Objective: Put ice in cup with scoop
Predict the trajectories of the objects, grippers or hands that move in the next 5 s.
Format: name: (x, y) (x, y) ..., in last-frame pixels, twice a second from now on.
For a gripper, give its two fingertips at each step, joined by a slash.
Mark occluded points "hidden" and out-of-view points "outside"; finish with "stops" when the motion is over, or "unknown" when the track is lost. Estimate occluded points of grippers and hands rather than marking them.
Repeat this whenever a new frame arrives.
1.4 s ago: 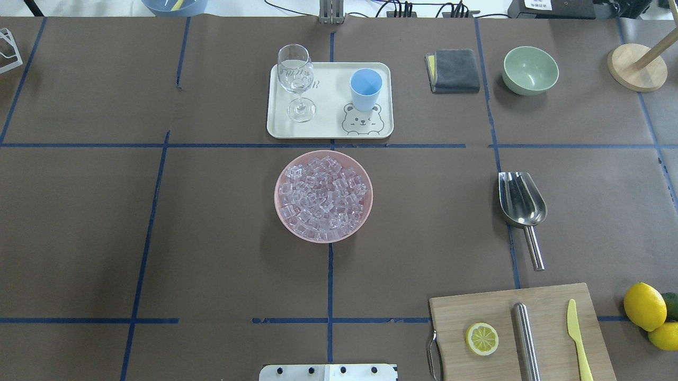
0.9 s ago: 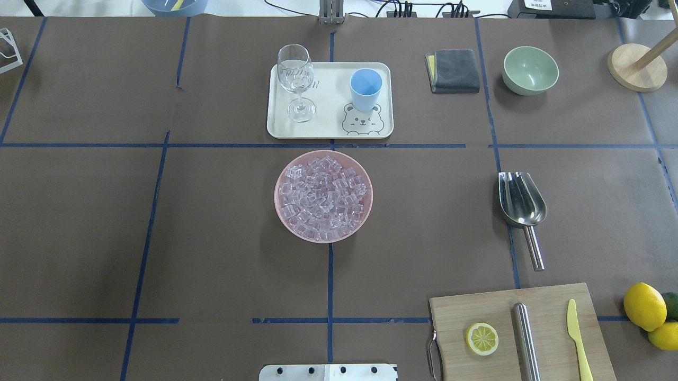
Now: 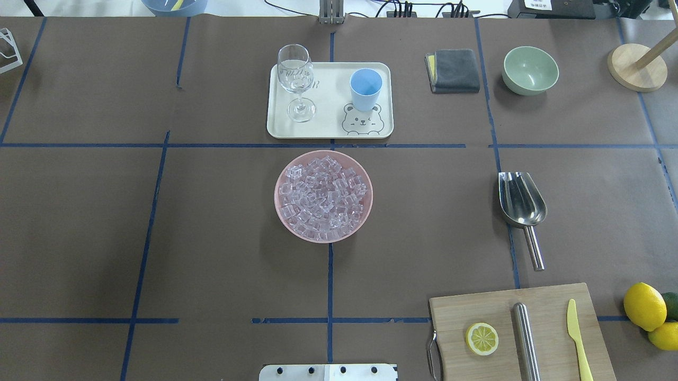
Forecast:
robot's left gripper: outside outside outside outside/(11, 127) (113, 124)/(113, 162) (216, 162)/(217, 200) (258, 194)/(256, 232) (274, 189)/(275, 226) stops
robot's right gripper: outside outside outside outside outside outside outside outside outside outside (618, 188)/(660, 184)

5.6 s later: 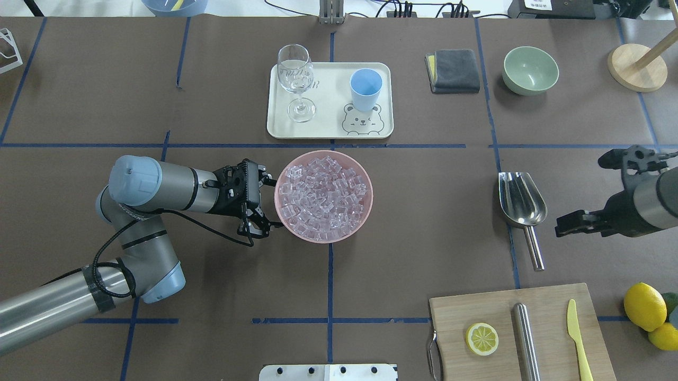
metal ice scoop: (524, 211) (524, 211) (524, 211) (528, 203) (528, 196) (514, 190) (479, 183) (436, 182) (408, 203) (381, 221) (359, 218)
robot's right gripper: (558, 231)/(600, 230) (518, 253)/(559, 251) (513, 260)/(548, 258) (526, 259)/(536, 258) (532, 246)/(541, 245) (531, 242)/(540, 238) (514, 233)/(521, 226) (483, 225)/(489, 216) (466, 222)/(471, 211) (445, 236)/(449, 225) (429, 239)/(433, 228)

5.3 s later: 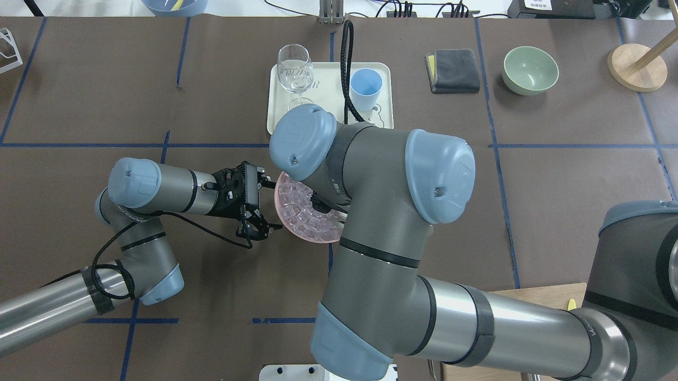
metal ice scoop: (345, 216) hidden hidden (326, 205) (323, 202) (321, 197) (322, 191) (326, 179) (367, 133) (397, 97) (399, 86)
robot's right gripper: (417, 238)/(421, 227) (392, 234)/(397, 224) (380, 231)/(385, 222) (374, 233)/(379, 224) (372, 233)/(377, 225) (374, 234)/(379, 226) (374, 234)/(380, 226) (375, 226)/(382, 219) (407, 186)/(415, 179) (442, 142)/(450, 134) (450, 124)/(457, 117)

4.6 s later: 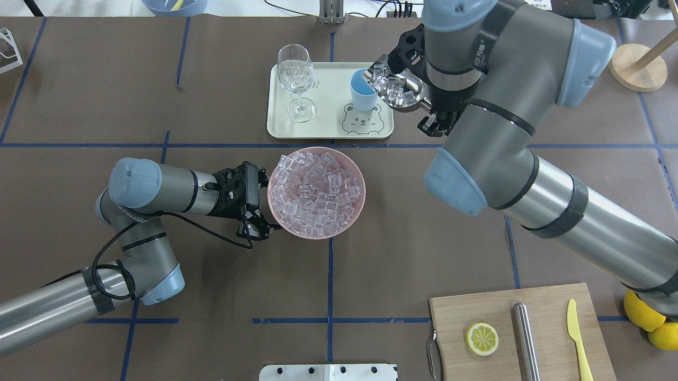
metal ice scoop: (400, 91) (399, 85) (397, 78) hidden hidden hidden hidden hidden (473, 49) (528, 74) (583, 99)
robot's left gripper: (278, 190)/(279, 227) (278, 190)/(280, 227) (279, 190)/(280, 228) (279, 191)/(280, 228) (279, 191)/(280, 228) (279, 191)/(280, 228) (279, 191)/(280, 228) (276, 189)/(277, 226) (259, 180)/(259, 217) (221, 148)/(224, 184) (177, 116)/(185, 150)
robot's right gripper: (444, 135)/(452, 128) (450, 124)/(456, 117) (448, 117)/(455, 110) (442, 112)/(449, 104) (441, 111)/(448, 103) (441, 111)/(448, 103) (441, 107)/(448, 99) (456, 88)/(464, 82) (525, 82)/(534, 76) (595, 127)/(605, 123) (626, 171)/(636, 167)

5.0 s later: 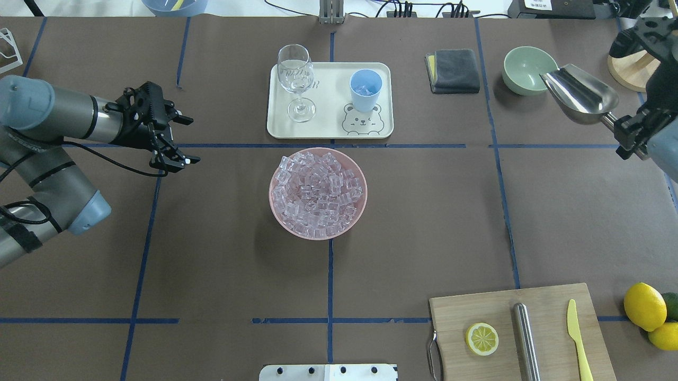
metal ice scoop: (586, 101) (607, 146) (565, 184) (540, 196) (530, 197) stops
robot's left gripper: (176, 115)/(184, 149) (157, 103)/(168, 136) (154, 102)/(166, 135) (154, 103)/(166, 136) (154, 103)/(166, 136) (144, 95)/(156, 128) (68, 59)/(93, 88) outside outside outside outside
robot's right gripper: (626, 172)/(636, 168) (621, 202)/(631, 201) (566, 236)/(575, 236) (534, 249)/(543, 249) (526, 247)/(538, 247) (530, 215)/(568, 215) (595, 175)/(635, 169) outside outside outside outside

